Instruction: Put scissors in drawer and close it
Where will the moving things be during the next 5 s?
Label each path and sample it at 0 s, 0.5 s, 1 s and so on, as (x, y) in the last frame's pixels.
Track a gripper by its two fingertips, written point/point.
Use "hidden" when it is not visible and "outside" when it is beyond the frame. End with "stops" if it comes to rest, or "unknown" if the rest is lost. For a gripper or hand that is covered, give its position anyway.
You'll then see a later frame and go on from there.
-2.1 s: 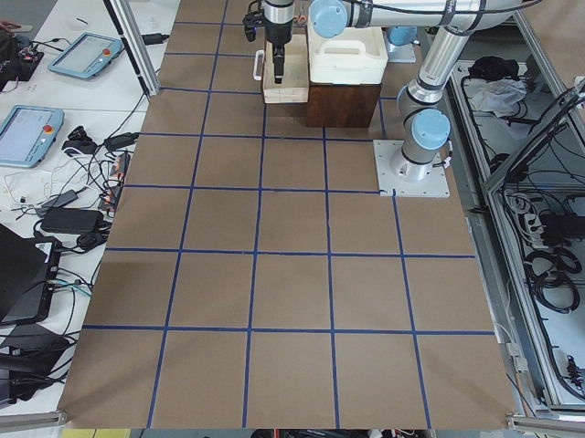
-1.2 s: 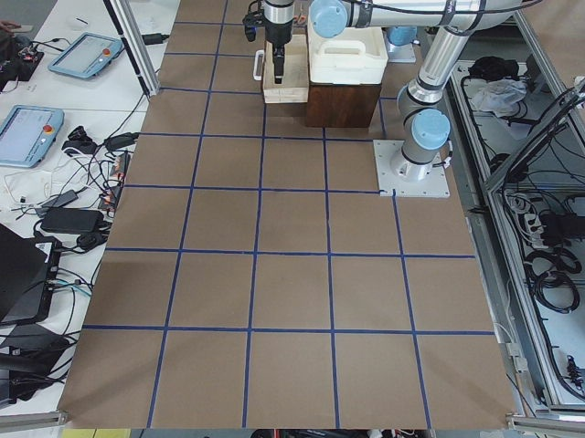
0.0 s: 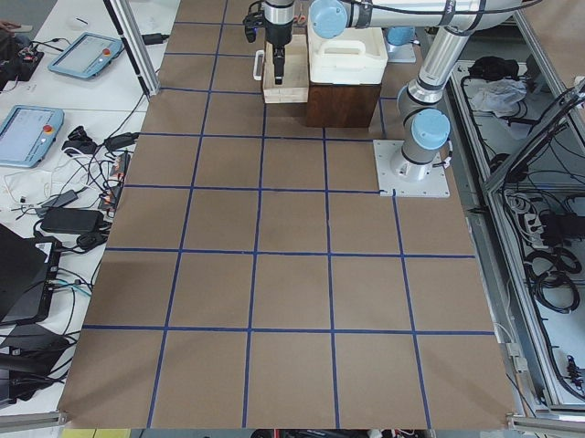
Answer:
robot's right gripper: outside outside outside outside outside (310, 4)/(293, 2) (309, 6)/(293, 4) (310, 10)/(295, 8) (308, 11)/(295, 10) stops

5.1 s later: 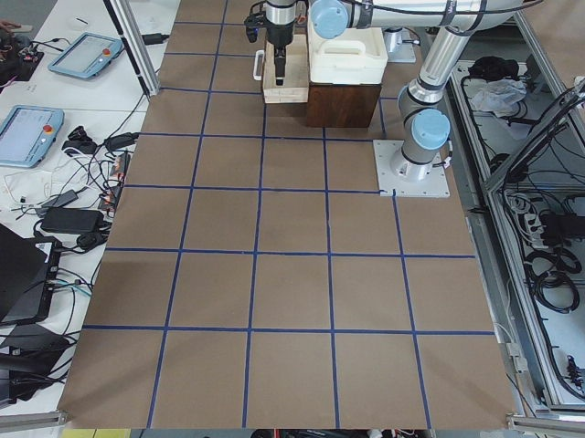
orange-handled scissors: (298, 18) (298, 15) (299, 6) hidden hidden hidden hidden hidden hidden (275, 50) (278, 58)
robot's right gripper: (304, 11)/(294, 10) (302, 11)/(294, 9) (300, 10)/(295, 9) (297, 5)/(291, 4) outside outside outside outside (281, 29)/(273, 29) (280, 47)/(272, 48) (281, 55)/(273, 55)

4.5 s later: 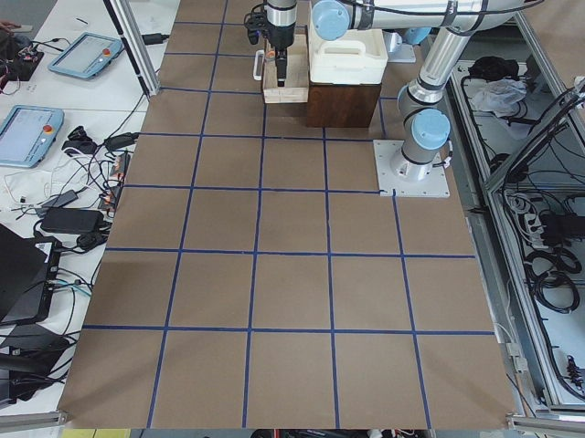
orange-handled scissors: (275, 50) (278, 58) (281, 65) (282, 67) (284, 69) (284, 72) stops
robot's right gripper: (280, 48)/(272, 48) (281, 55)/(273, 56) (285, 61)/(278, 63) (287, 64)/(280, 66) (288, 65)/(281, 66) (290, 65)/(279, 67) (295, 62)/(274, 65) (291, 56)/(268, 56) (286, 33)/(264, 27) (279, 9)/outside outside

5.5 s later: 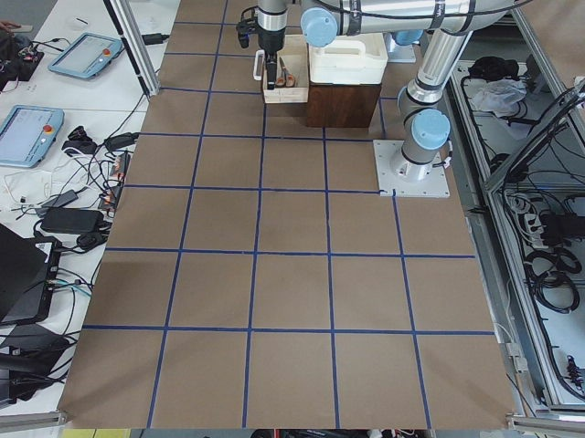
robot's left gripper: (270, 90)/(269, 72) (259, 82)/(260, 65) (247, 81)/(248, 64) (237, 85)/(239, 69) (240, 88)/(241, 72) (243, 90)/(243, 75) (248, 89)/(247, 74) (251, 89)/(250, 74) (254, 88)/(252, 72) stops

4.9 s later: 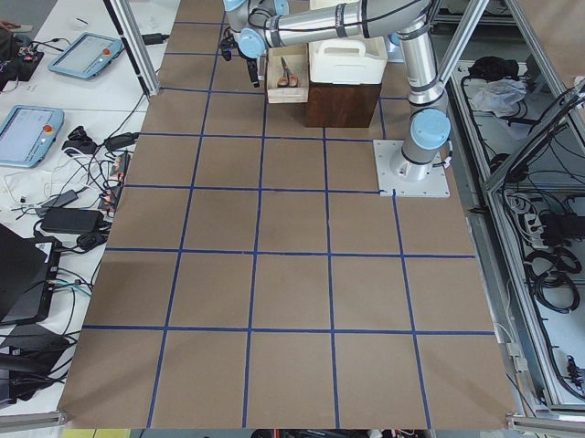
orange-handled scissors: (287, 75) (291, 75) (294, 75) (298, 75) (301, 75) (303, 75) (304, 75) (304, 75) (306, 75) (309, 75) hidden
wooden drawer with white handle: (289, 69) (293, 69) (297, 69) (301, 69) (304, 69) (306, 69) (306, 69) (307, 69) (310, 69) (314, 69) (319, 69)
robot's left gripper: (258, 87)/(256, 71) (262, 87)/(260, 71) (266, 87)/(264, 72) (271, 88)/(269, 73) (275, 89)/(273, 75) (270, 90)/(267, 76) (271, 91)/(268, 77) (277, 88)/(274, 75) (282, 89)/(278, 76) (286, 88)/(282, 76) (290, 86)/(287, 74)

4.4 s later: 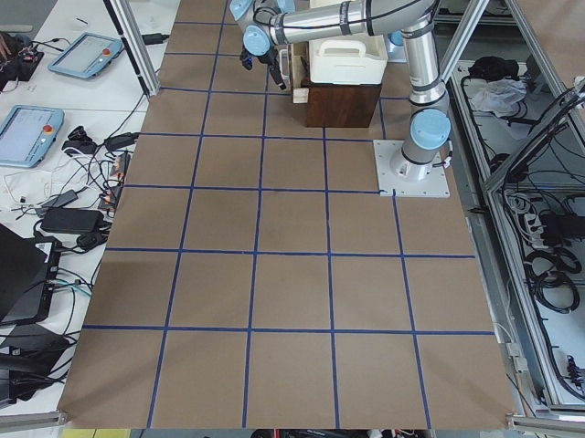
wooden drawer with white handle: (314, 69) (318, 69) (322, 69) (324, 69) stops
robot's left gripper: (285, 89)/(281, 76) (289, 87)/(286, 74) (294, 86)/(290, 74) (297, 87)/(293, 76) (299, 86)/(294, 75) (303, 83)/(298, 72) (302, 82)/(296, 71) (279, 78)/(274, 65) (250, 78)/(248, 60) (243, 78)/(243, 60) (245, 77)/(249, 59)

